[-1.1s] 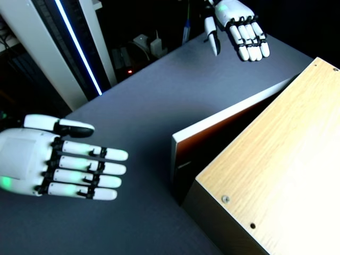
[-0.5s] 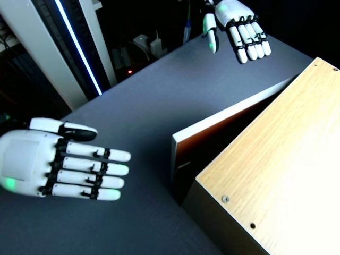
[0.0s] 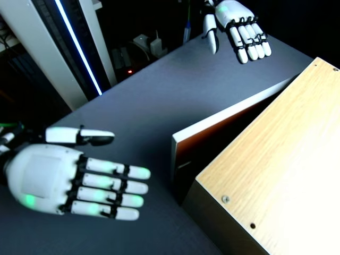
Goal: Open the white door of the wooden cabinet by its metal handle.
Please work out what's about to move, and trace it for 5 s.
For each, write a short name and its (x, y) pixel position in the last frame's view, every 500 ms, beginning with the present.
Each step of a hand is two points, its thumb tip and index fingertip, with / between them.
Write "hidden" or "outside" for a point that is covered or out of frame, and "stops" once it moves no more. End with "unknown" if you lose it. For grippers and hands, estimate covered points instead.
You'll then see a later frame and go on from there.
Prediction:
white cabinet door with brown inner side: (219, 137) (219, 137) (219, 137) (218, 131) (215, 124) (212, 108) (212, 97) (218, 86) (221, 83) (225, 80) (228, 78)
left robot hand: (113, 137)/(149, 174) (134, 144)/(172, 186) (142, 144)/(181, 184) (139, 134)/(180, 166) (135, 123)/(180, 145) (127, 88)/(173, 106) (123, 78)/(168, 86) (129, 67)/(172, 71) (138, 56)/(180, 56) (143, 50)/(184, 45) (147, 42)/(188, 37)
right robot hand: (214, 54)/(244, 63) (214, 54)/(245, 63) (214, 54)/(245, 63) (214, 53)/(245, 63) (215, 53)/(245, 62) (215, 53)/(245, 62) (215, 53)/(246, 62) (215, 53)/(249, 60) (217, 54)/(252, 59) (222, 54)/(257, 57) (230, 54)/(264, 56)

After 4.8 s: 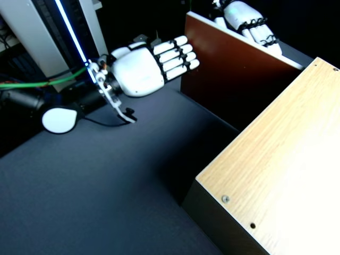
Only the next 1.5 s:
left robot hand: (146, 44)/(186, 39) (149, 40)/(189, 34) (151, 46)/(193, 40) (144, 68)/(190, 75)
right robot hand: (228, 54)/(262, 57) (233, 53)/(267, 56) (231, 52)/(266, 55) (228, 46)/(264, 50)

